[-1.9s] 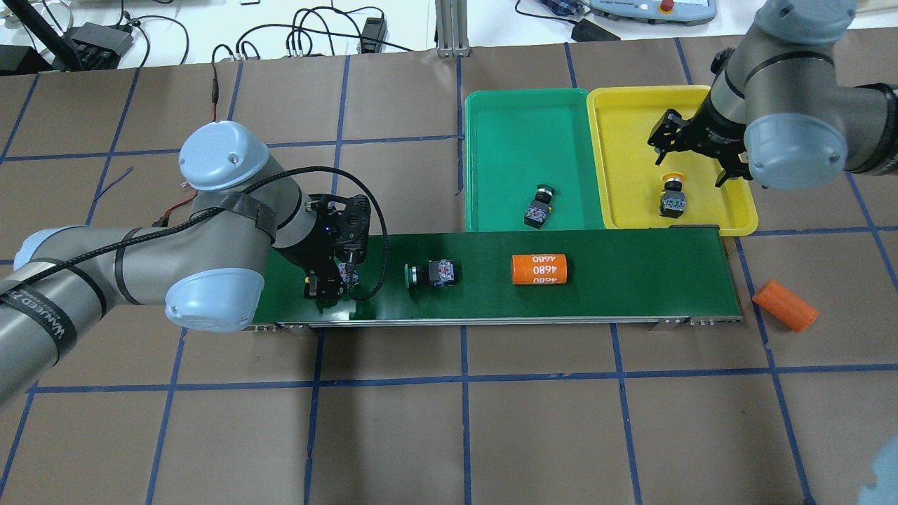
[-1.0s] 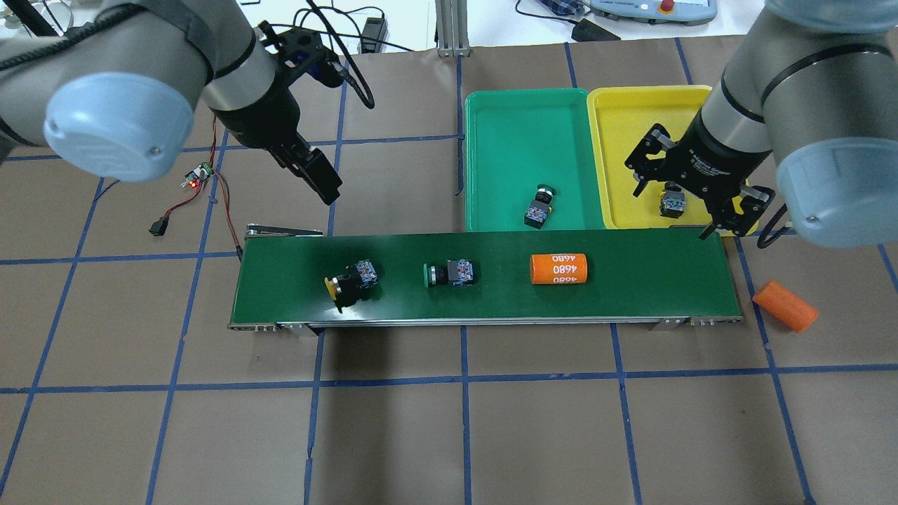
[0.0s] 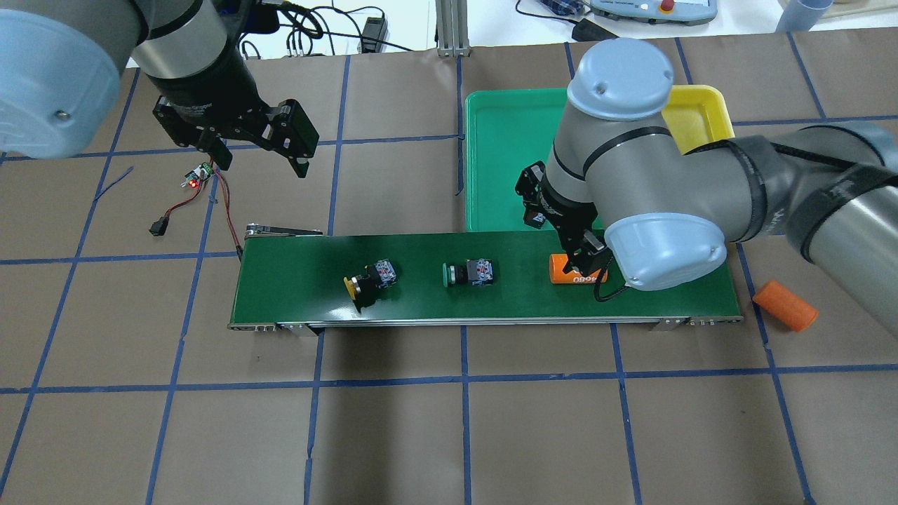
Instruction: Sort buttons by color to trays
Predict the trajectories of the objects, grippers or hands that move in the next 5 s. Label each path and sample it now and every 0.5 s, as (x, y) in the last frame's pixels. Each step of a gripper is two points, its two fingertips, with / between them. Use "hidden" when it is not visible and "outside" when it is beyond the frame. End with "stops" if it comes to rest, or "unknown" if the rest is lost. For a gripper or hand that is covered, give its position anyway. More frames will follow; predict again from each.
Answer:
green-capped push button: (467, 274) (475, 272) (484, 272) (490, 271) (502, 252) (524, 208) (528, 164) (521, 169) (521, 170) (521, 170) hidden
yellow-capped push button: (370, 281) (377, 279) (386, 279) (398, 279) (410, 279) (421, 278) (432, 278) (442, 278) (451, 277) (464, 276) (475, 276)
orange cylinder marked 4680: (578, 268) (585, 268) hidden hidden (621, 267) (632, 267) (644, 267) (654, 265) (663, 265) (677, 265) (689, 264)
robot's left gripper: (232, 165)/(302, 171) (218, 158)/(288, 162) (210, 155)/(281, 158) (206, 151)/(277, 154) (204, 149)/(276, 152) (202, 149)/(274, 151) (195, 147)/(267, 148) (194, 139)/(266, 141) stops
robot's right gripper: (537, 219)/(574, 267) (508, 224)/(538, 271) (497, 235)/(525, 280) (496, 242)/(521, 284) (504, 253)/(516, 272) (524, 206)/(539, 223) (530, 153)/(549, 165) (518, 145)/(543, 158) (522, 147)/(567, 174) (539, 186)/(582, 224) (505, 223)/(544, 262)

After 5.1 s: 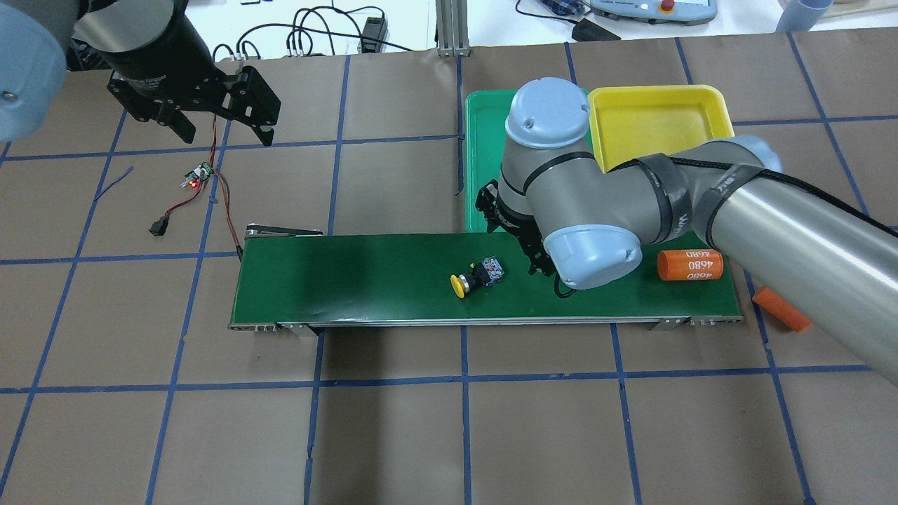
yellow-capped push button: (477, 276) (487, 276) (497, 274) (529, 242) (594, 190) (635, 169) (661, 159) (648, 180) stops
orange cylinder marked 4680: (690, 264) (701, 264) (711, 264) (722, 263) (733, 263) (742, 269) (749, 274) stops
robot's right gripper: (499, 228)/(537, 267) (488, 246)/(525, 283) (499, 260)/(522, 283) (534, 226)/(551, 242) (624, 160)/(646, 170) (659, 139)/(682, 145) (651, 135)/(700, 146) (679, 140)/(748, 154) (670, 182)/(752, 191) (651, 202)/(732, 206) (648, 202)/(727, 201)

